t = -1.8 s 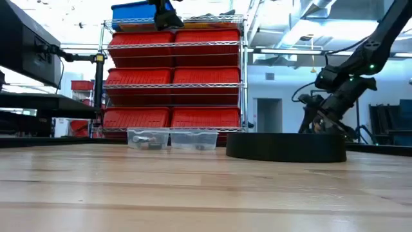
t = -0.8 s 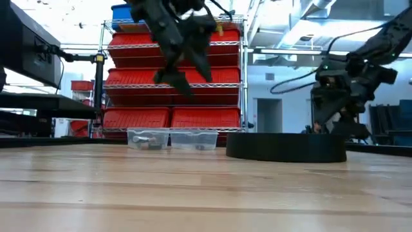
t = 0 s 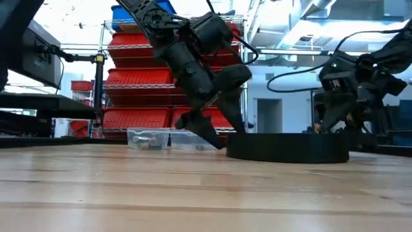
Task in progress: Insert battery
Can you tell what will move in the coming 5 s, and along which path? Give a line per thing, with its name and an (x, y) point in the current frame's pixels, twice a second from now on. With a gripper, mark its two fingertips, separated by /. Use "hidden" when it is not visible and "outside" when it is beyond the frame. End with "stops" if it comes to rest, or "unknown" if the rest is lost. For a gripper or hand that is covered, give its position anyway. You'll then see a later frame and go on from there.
left gripper: (220, 149)/(245, 137) (220, 151)/(244, 137) (222, 152)/(246, 137) (221, 147)/(241, 132) (214, 136)/(235, 120) (208, 128)/(223, 115) (205, 139)/(212, 134) (207, 154)/(212, 153) (212, 158)/(217, 157) stops
right gripper: (321, 132)/(341, 147) (320, 128)/(342, 148) (324, 123)/(345, 148) (331, 126)/(348, 151) (329, 132)/(348, 152) (326, 133)/(348, 152) (326, 133)/(348, 156) (325, 133)/(349, 160) (323, 132)/(350, 159) (322, 130)/(349, 155) (324, 122)/(345, 144)

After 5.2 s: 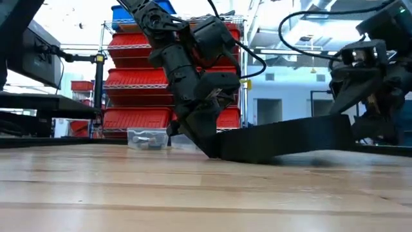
black round wall clock: (287, 139) (283, 115) (292, 101) (291, 105) (292, 117) (286, 106) (274, 110) (266, 133) (263, 143) stops
left gripper: (212, 159)/(218, 157) (210, 158)/(215, 157) (230, 153)/(236, 150) (230, 153)/(235, 151) (229, 152)/(235, 150) (201, 100)/(205, 98) (201, 57)/(205, 55) (200, 57)/(204, 55) (199, 52)/(203, 50) (184, 60)/(188, 58) (155, 91)/(158, 90)
right gripper: (329, 114)/(348, 136) (336, 52)/(345, 91) (329, 44)/(333, 80) (314, 56)/(330, 87) (308, 84)/(330, 105) (313, 70)/(332, 90) (308, 87)/(310, 107) (304, 113)/(322, 132) (299, 103)/(314, 115) (290, 81)/(297, 87) (281, 79)/(291, 88)

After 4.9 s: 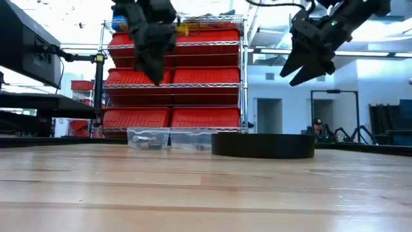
black and copper battery: (147, 140) (147, 140) (147, 140) (147, 141) (150, 136) (168, 100) (191, 59) hidden hidden hidden hidden
left gripper: (156, 85)/(159, 84) (150, 117)/(153, 116) (151, 131)/(155, 129) (148, 138)/(152, 137) (149, 137)/(153, 136) (169, 101)/(172, 99) (192, 59)/(196, 56) outside outside outside outside
right gripper: (281, 76)/(291, 85) (277, 92)/(289, 99) (277, 91)/(288, 99) (277, 91)/(289, 99) (277, 91)/(289, 99) (268, 70)/(277, 79) (253, 37)/(260, 48) outside outside outside outside

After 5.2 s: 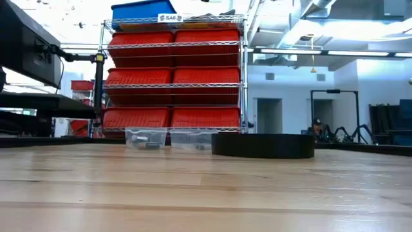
black round wall clock: (263, 146) (263, 146) (263, 146) (263, 146) (263, 146) (263, 146) (263, 146) (263, 146) (263, 146) (261, 146) (254, 146)
black and copper battery: hidden hidden hidden hidden hidden hidden (285, 45) (285, 49) (286, 48) (282, 52) (270, 81)
left gripper: outside outside outside outside outside (206, 81)/(210, 78) (214, 113)/(219, 110) (214, 131)/(221, 129) (213, 132)/(222, 129) (212, 137)/(218, 135) (199, 134)/(204, 133)
right gripper: outside outside outside outside outside outside (288, 44)/(294, 48) (289, 49)/(294, 53) (291, 47)/(297, 51) (285, 50)/(292, 55) (274, 79)/(281, 84)

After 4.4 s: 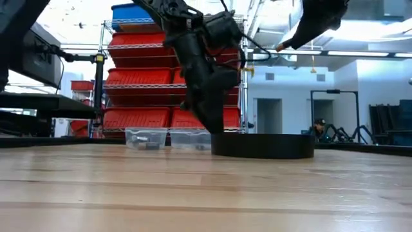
black round wall clock: (263, 146) (255, 146) (248, 146) (246, 146) (256, 147) (264, 147) (270, 148) stops
black and copper battery: (284, 46) (273, 75) (261, 104) (255, 126) (258, 127) (263, 129) (274, 130) (274, 130) (275, 130) (279, 132) (279, 133)
left gripper: (215, 137)/(221, 135) (201, 135)/(207, 133) (188, 132)/(192, 131) (184, 136)/(186, 135) (192, 137)/(195, 136) (198, 138)/(201, 137) (200, 138)/(203, 137) (204, 136)/(207, 135) (204, 137)/(207, 135) (204, 137)/(207, 135) (204, 130)/(207, 129)
right gripper: (288, 44)/(295, 49) (276, 73)/(283, 78) (265, 102)/(272, 107) (257, 125)/(264, 130) (258, 127)/(265, 131) (262, 129)/(270, 133) (274, 130)/(282, 134) (274, 130)/(282, 134) (274, 131)/(283, 135) (275, 130)/(287, 134) (284, 115)/(295, 119)

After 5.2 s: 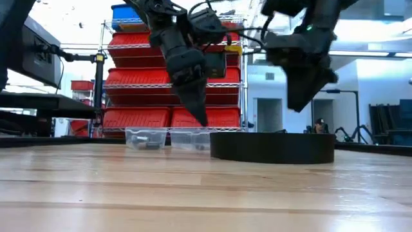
black round wall clock: (272, 148) (272, 148) (273, 148) (275, 148) (274, 148) (271, 148) (263, 148) (265, 148) (265, 148) (263, 148) (259, 148)
left gripper: (204, 127)/(207, 126) (223, 129)/(226, 128) (239, 133)/(242, 131) (243, 135)/(246, 134) (245, 136)/(248, 134) (247, 136)/(251, 135) (248, 136)/(251, 134) (249, 135)/(252, 132) (241, 133)/(244, 131) (233, 134)/(236, 132) (236, 133)/(239, 131)
right gripper: (289, 108)/(299, 112) (289, 119)/(295, 122) (288, 127)/(293, 129) (287, 131)/(292, 133) (284, 134)/(289, 136) (280, 135)/(285, 136) (273, 134)/(278, 136) (274, 128)/(278, 130) (270, 120)/(274, 123) (268, 132)/(272, 134) (265, 134)/(270, 135)

